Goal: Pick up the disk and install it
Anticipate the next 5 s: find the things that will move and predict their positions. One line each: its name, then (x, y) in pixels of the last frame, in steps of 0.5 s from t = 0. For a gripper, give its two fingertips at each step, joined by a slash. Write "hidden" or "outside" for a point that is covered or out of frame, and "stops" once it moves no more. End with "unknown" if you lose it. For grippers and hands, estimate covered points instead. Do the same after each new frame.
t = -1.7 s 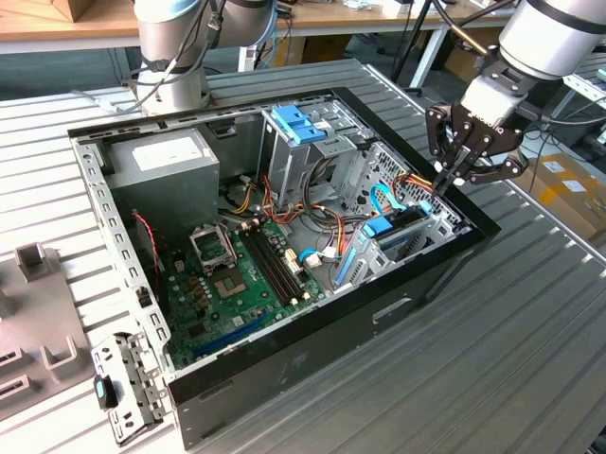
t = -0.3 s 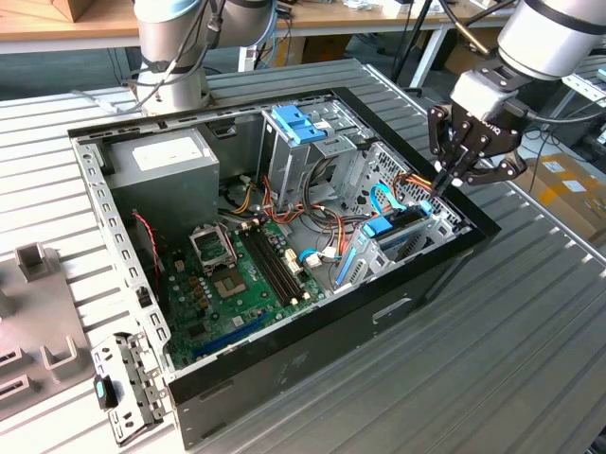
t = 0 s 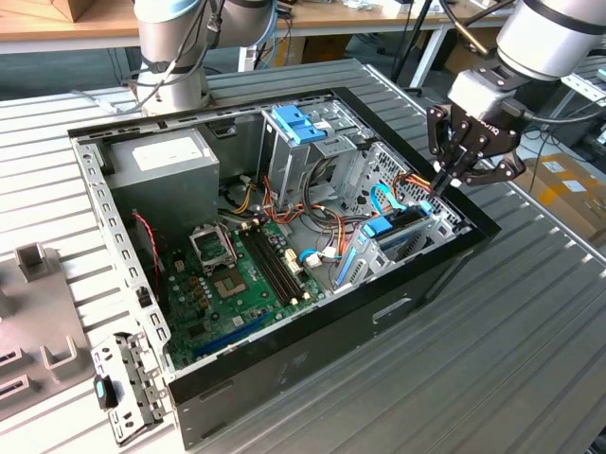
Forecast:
black SATA power cable connector: (434, 192) (430, 193) (426, 195) (421, 196) (417, 199) (413, 201) stops
gripper: (440, 186)/(443, 189) (438, 187)/(441, 190) (435, 188)/(438, 191) (428, 188)/(432, 192) (422, 191)/(425, 194) (420, 193)/(424, 196) (419, 194)/(423, 198) (417, 196)/(420, 200) stops

